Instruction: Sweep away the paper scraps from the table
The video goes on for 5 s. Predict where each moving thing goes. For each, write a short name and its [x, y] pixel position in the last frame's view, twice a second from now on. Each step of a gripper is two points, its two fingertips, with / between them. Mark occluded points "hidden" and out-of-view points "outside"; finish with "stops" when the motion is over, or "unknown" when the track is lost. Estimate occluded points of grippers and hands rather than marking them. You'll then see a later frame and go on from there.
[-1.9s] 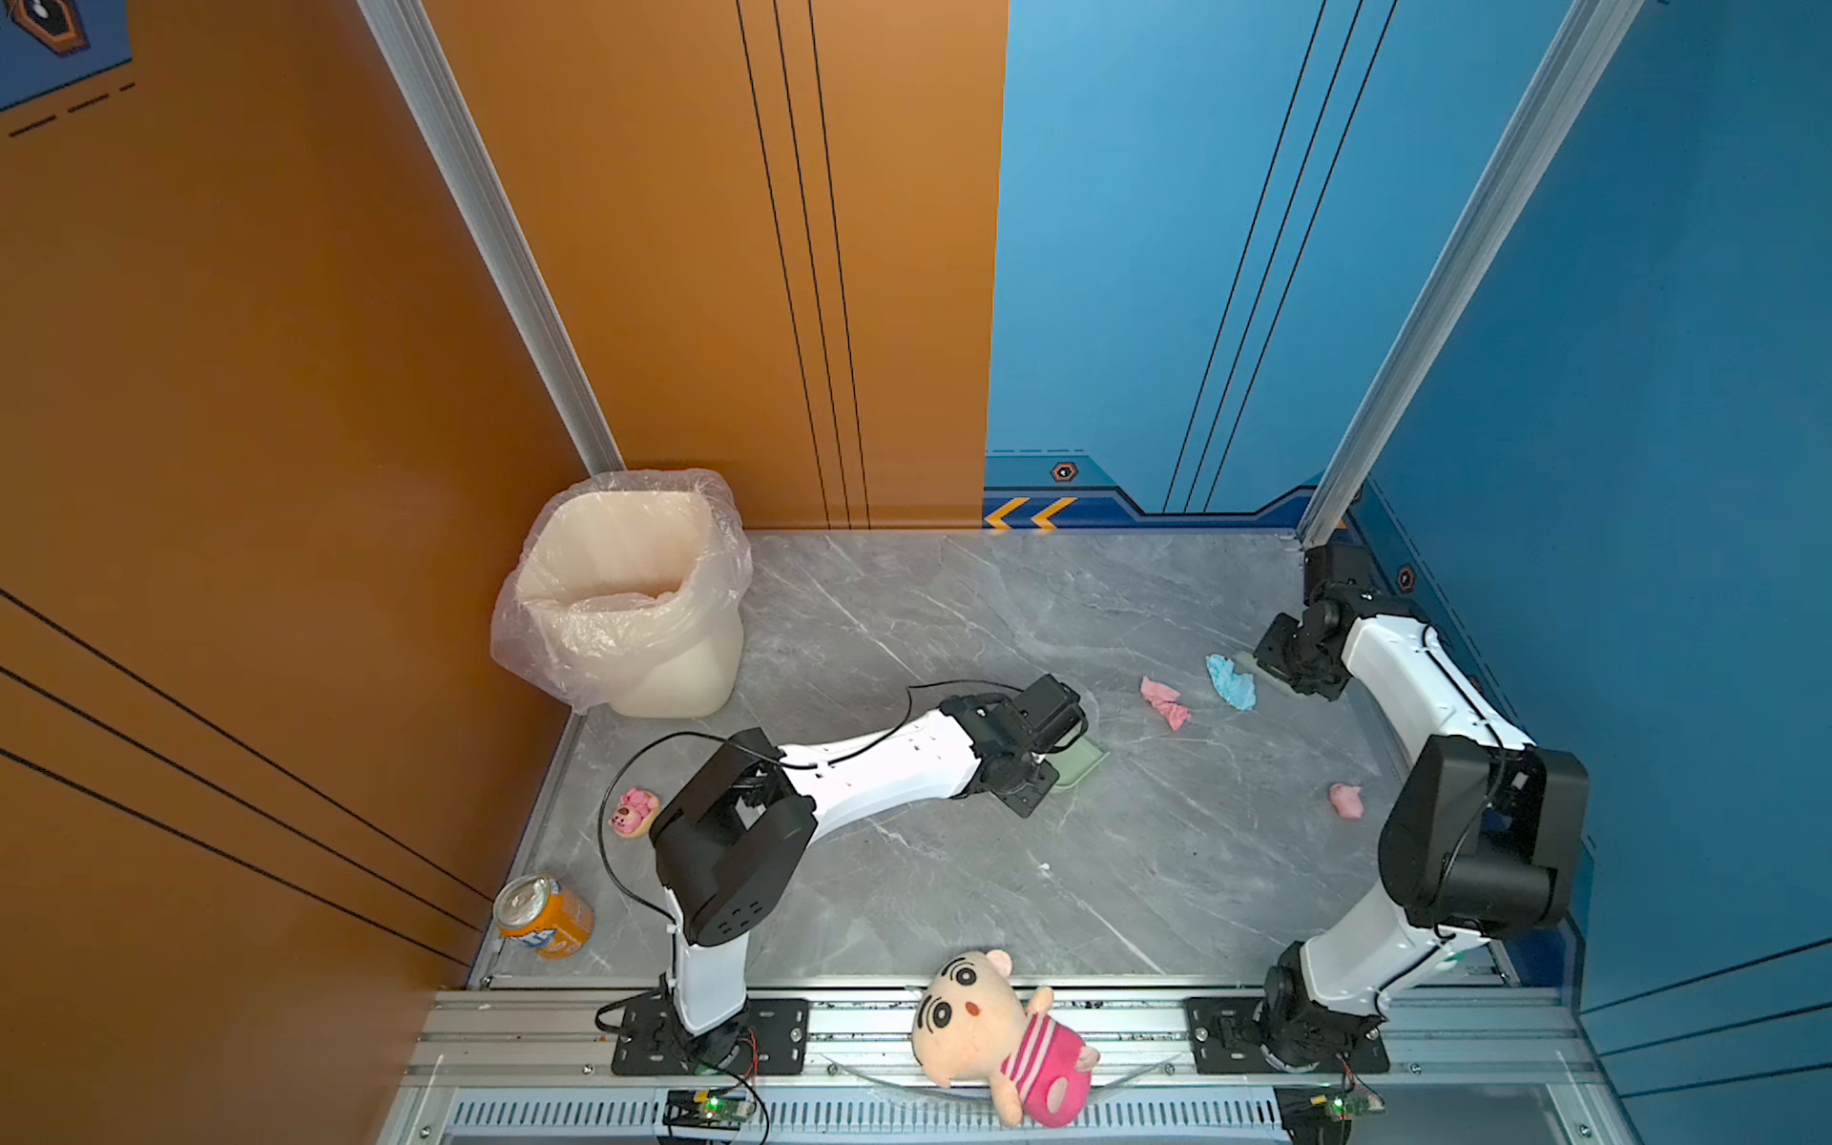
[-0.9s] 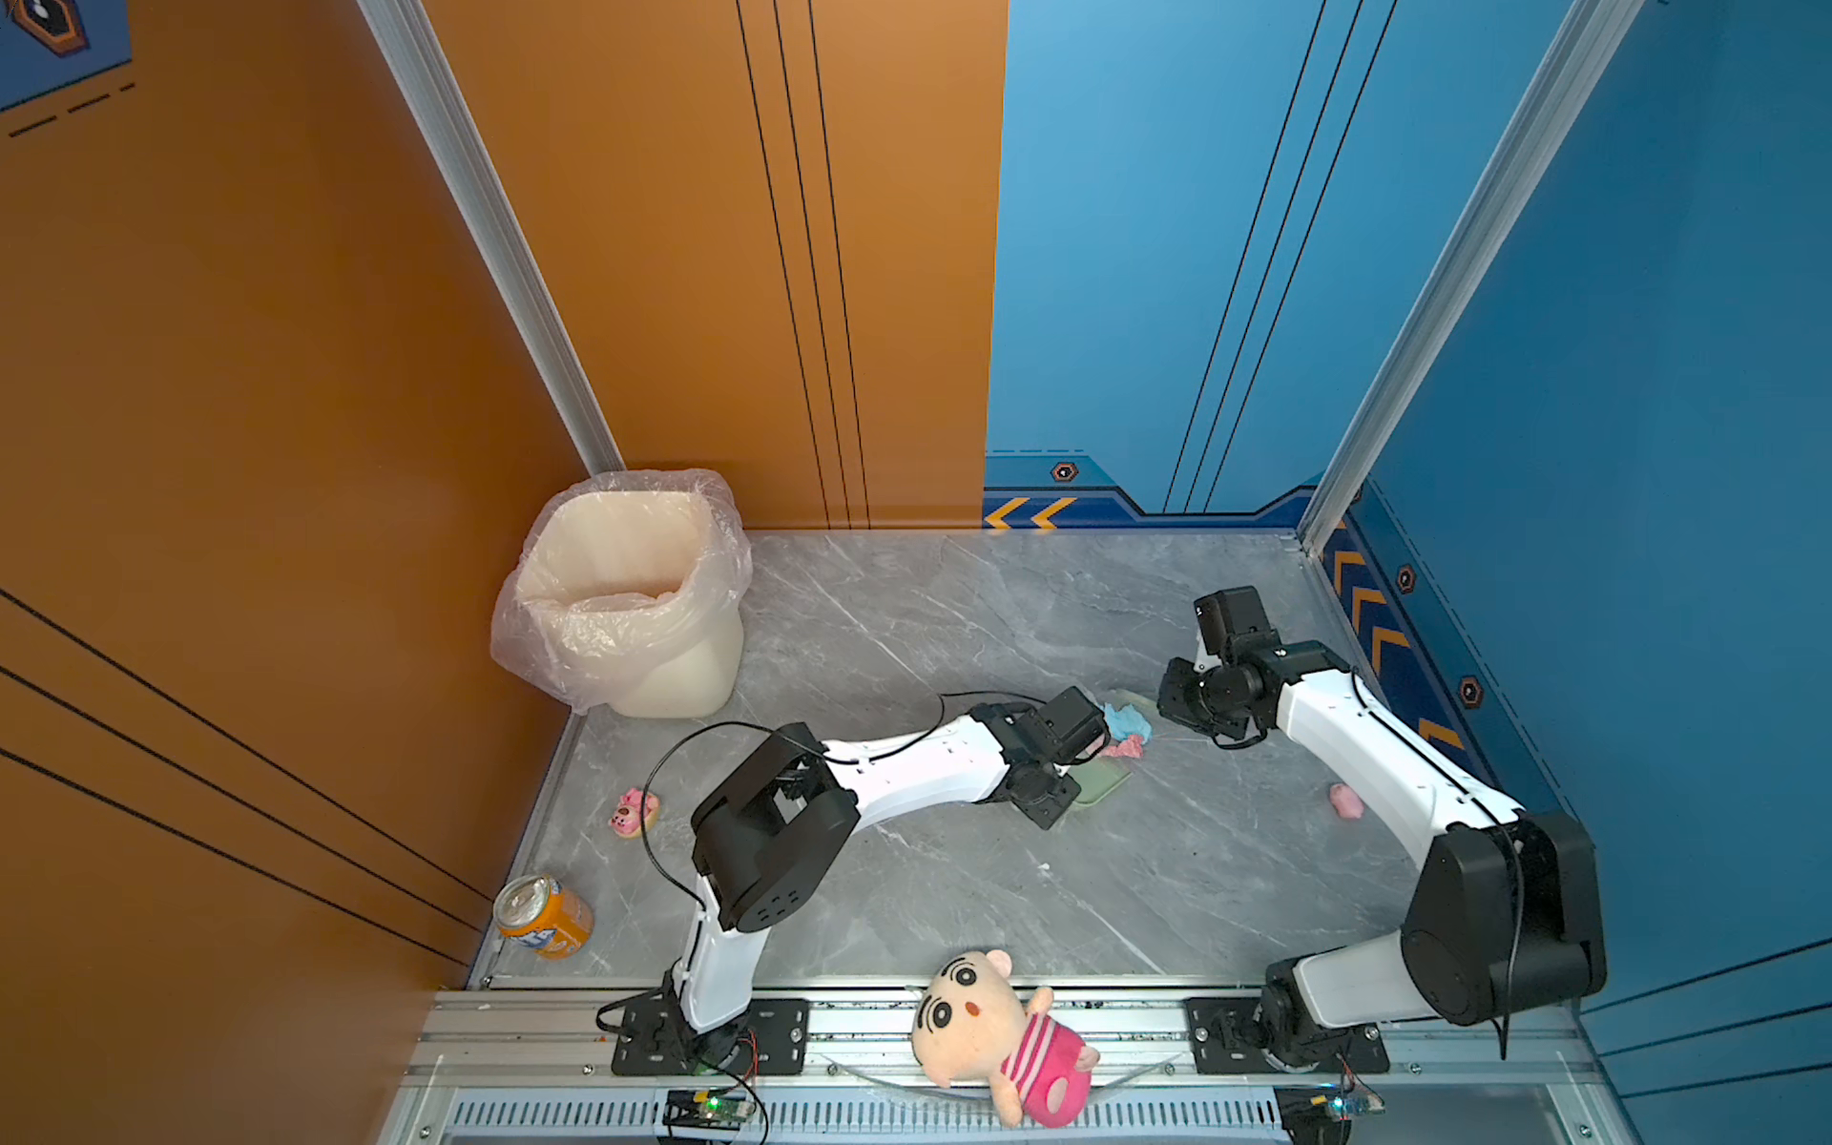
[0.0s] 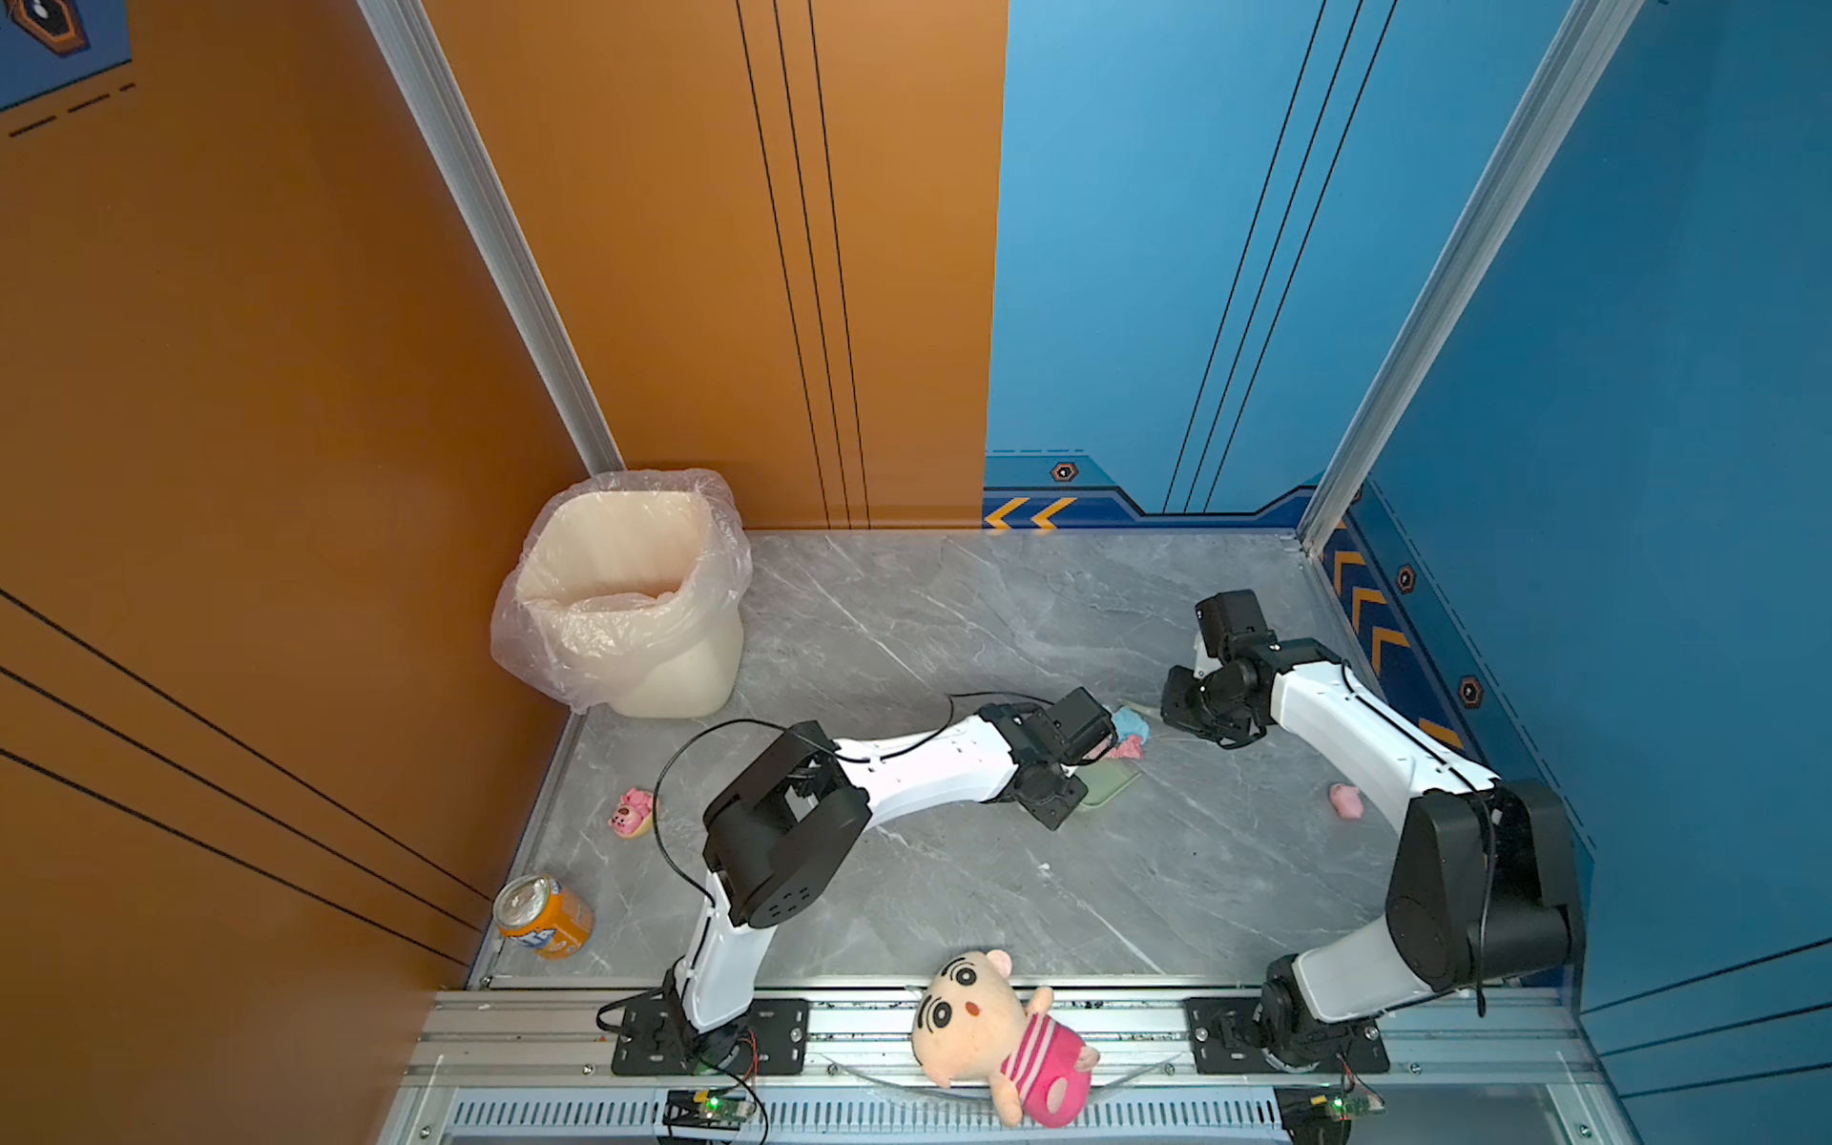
green dustpan: [1088, 779] [1088, 779] [1088, 776] [1085, 769] [1077, 739] [1045, 681] [963, 625] [888, 593] [808, 565] [720, 544] [655, 533]
green hand brush: [1145, 710] [1119, 741] [1122, 741] [1148, 703] [1170, 673] [1175, 666] [1155, 675] [1129, 676] [1105, 672] [1086, 662] [1070, 656]
blue paper scrap: [1128, 724] [1102, 756] [1102, 761] [1100, 759] [1089, 722] [1049, 663] [960, 610] [883, 581] [802, 555] [715, 536] [650, 529]
pink paper scrap: [1125, 747] [1105, 773] [1105, 776] [1103, 773] [1092, 743] [1059, 684] [977, 630] [904, 597] [828, 566] [745, 540] [674, 523]
robot's left gripper: [1045, 788]/[1056, 798] [1045, 788]/[1055, 797] [1049, 784]/[1059, 793] [1046, 783]/[1057, 792] [1035, 756]/[1046, 764] [1001, 705]/[1013, 713] [917, 660]/[931, 666] [850, 646]/[866, 650] [781, 606]/[797, 607] [699, 595]/[716, 593] [646, 591]/[661, 584]
robot's right gripper: [1168, 718]/[1180, 722] [1131, 747]/[1143, 749] [1134, 744]/[1145, 746] [1169, 711]/[1181, 715] [1203, 673]/[1213, 680] [1205, 676]/[1215, 683] [1185, 679]/[1195, 686] [1151, 678]/[1160, 684] [1134, 674]/[1144, 679] [1107, 656]/[1116, 661] [1095, 653]/[1105, 657]

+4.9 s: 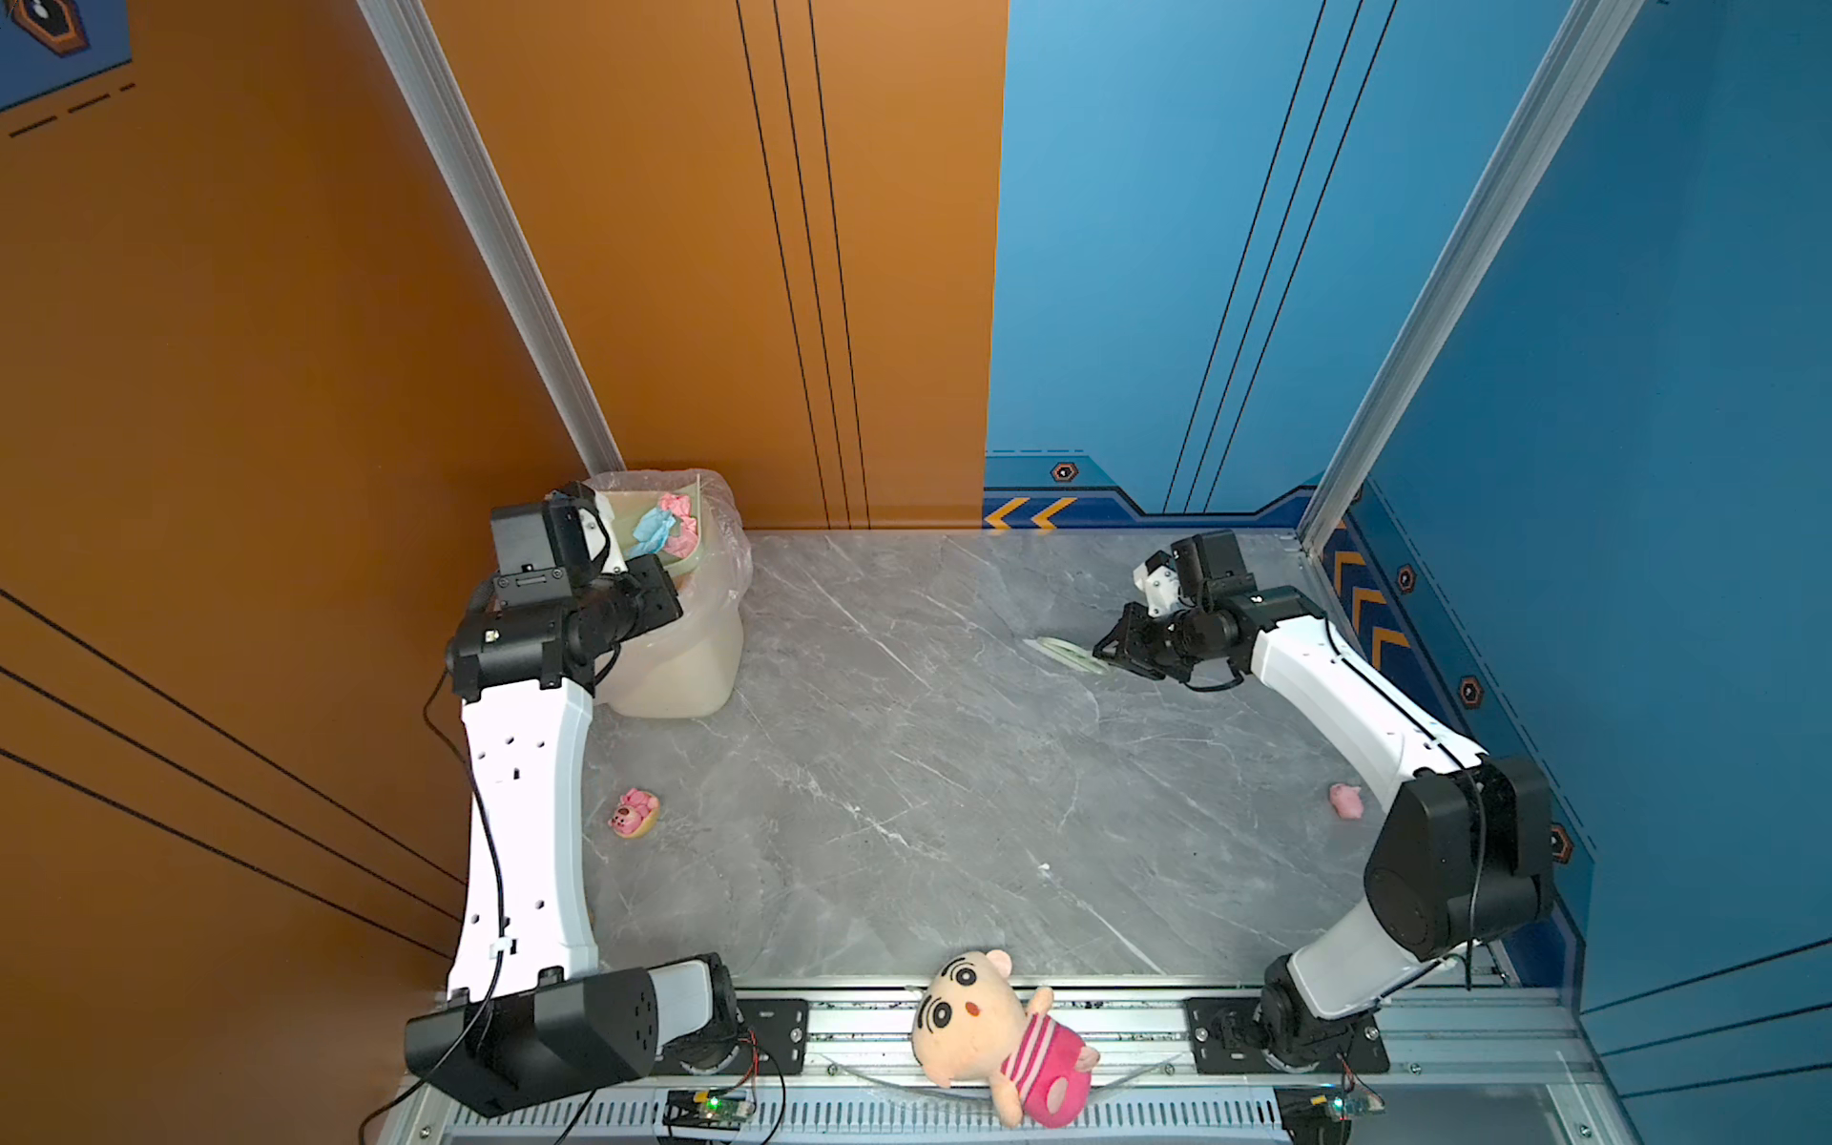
green dustpan: [655, 535] [653, 523] [656, 507] [657, 489] [653, 469] [650, 472] [667, 465] [759, 491] [871, 548] [933, 618] [955, 667]
green hand brush: [1071, 656] [1066, 656] [1063, 657] [1062, 658] [1062, 658] [1064, 656] [1067, 659] [1071, 681] [1059, 733] [1028, 784] [1015, 791]
blue paper scrap: [653, 530] [641, 525] [635, 512] [634, 497] [638, 475] hidden hidden hidden hidden hidden hidden
pink paper scrap: [678, 527] [655, 508] [643, 491] [636, 474] [636, 452] hidden hidden hidden hidden hidden hidden
robot's left gripper: [653, 590]/[667, 584] [639, 580]/[650, 571] [645, 556]/[651, 546] [661, 544]/[663, 534] [662, 524]/[662, 514] [663, 522]/[661, 511] [668, 524]/[666, 514] [767, 534]/[774, 527] [861, 593]/[874, 592] [896, 650]/[912, 655] [910, 705]/[923, 712]
robot's right gripper: [1097, 652]/[1106, 657] [1093, 654]/[1103, 658] [1093, 654]/[1103, 658] [1090, 655]/[1100, 659] [1091, 655]/[1101, 659] [1094, 653]/[1104, 657] [1095, 656]/[1104, 660] [1097, 680]/[1107, 683] [1095, 727]/[1105, 730] [1058, 769]/[1067, 772] [1041, 774]/[1050, 779]

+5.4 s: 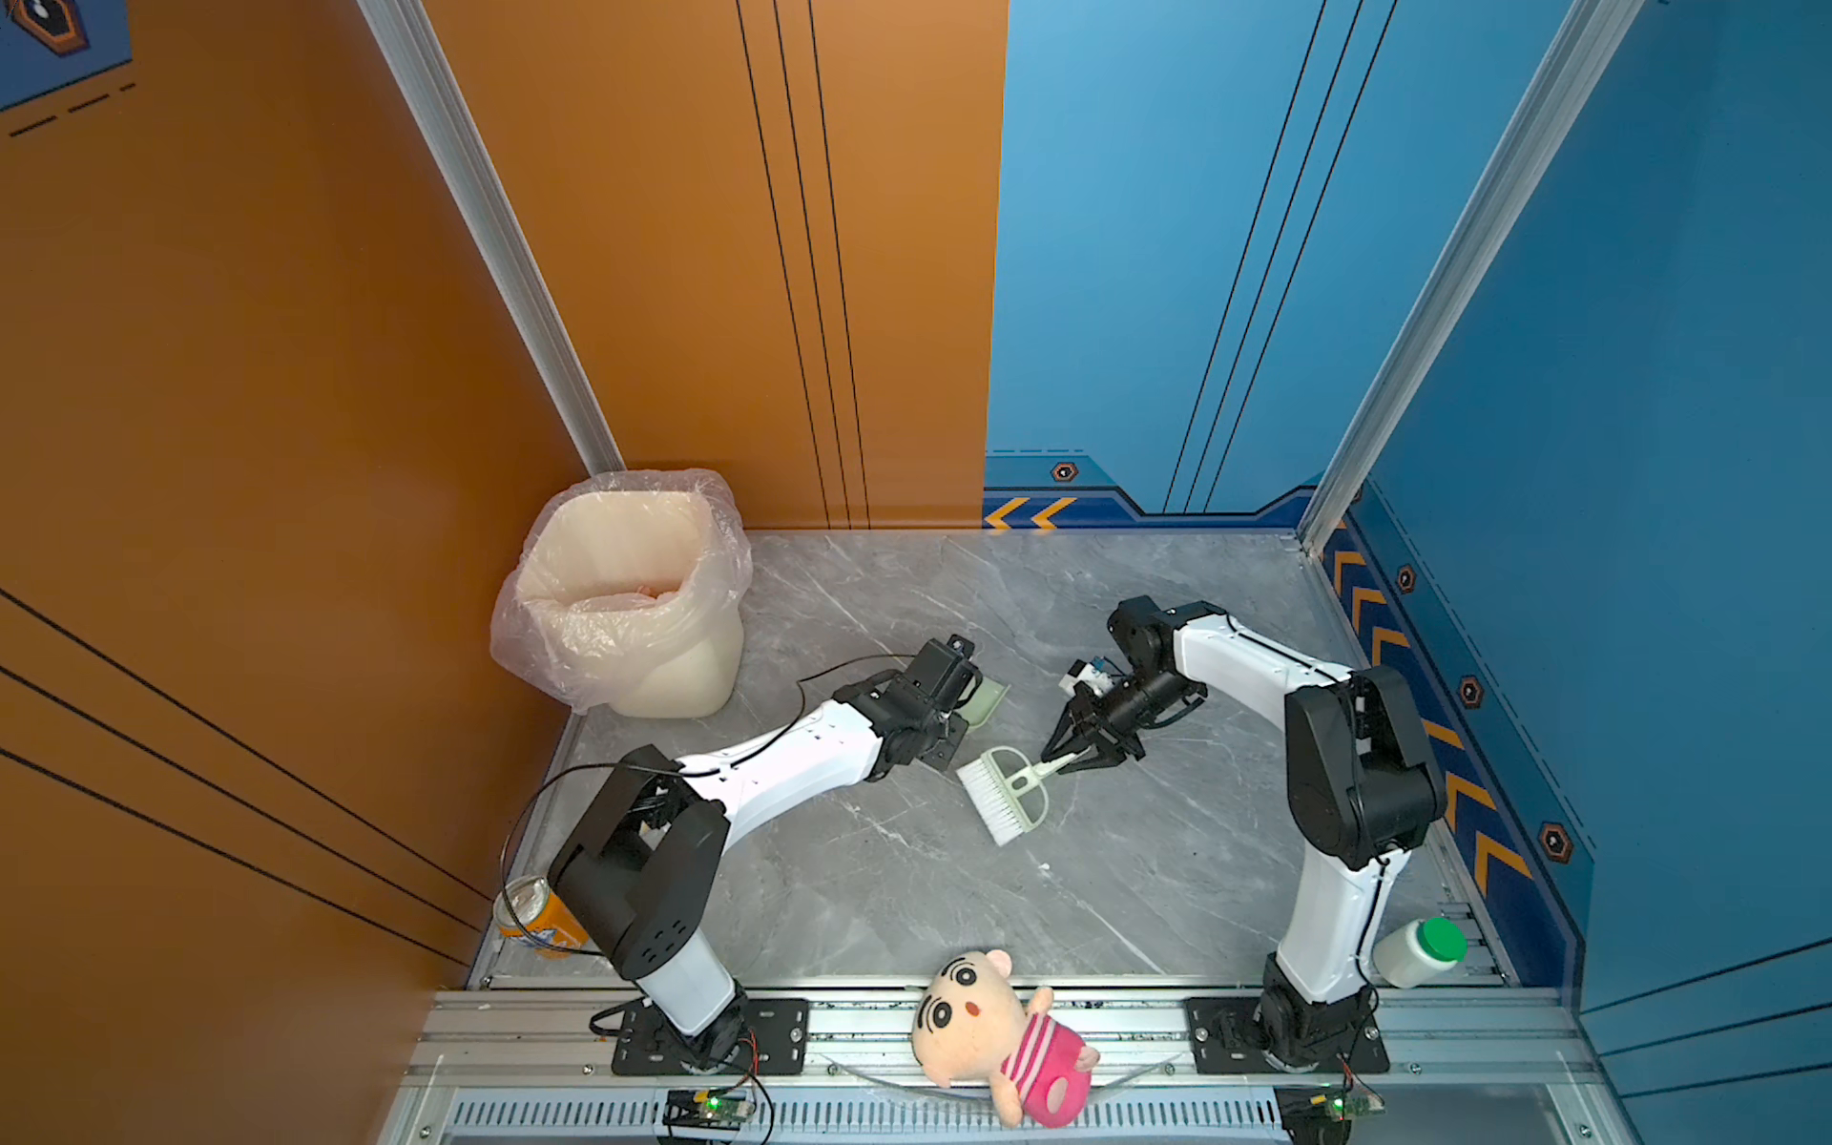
robot's left gripper: [928, 721]/[940, 728] [935, 732]/[949, 739] [936, 732]/[962, 746] [918, 708]/[952, 724] [826, 689]/[877, 703] [766, 695]/[843, 707] [761, 701]/[834, 711] [765, 700]/[834, 714] [756, 694]/[822, 710] [734, 689]/[799, 696] [733, 692]/[797, 694]
robot's right gripper: [1044, 759]/[1059, 770] [1046, 750]/[1069, 768] [1059, 748]/[1088, 764] [1091, 707]/[1123, 712] [1201, 665]/[1239, 673] [1202, 695]/[1240, 700] [1198, 689]/[1238, 693] [1197, 679]/[1252, 685] stops

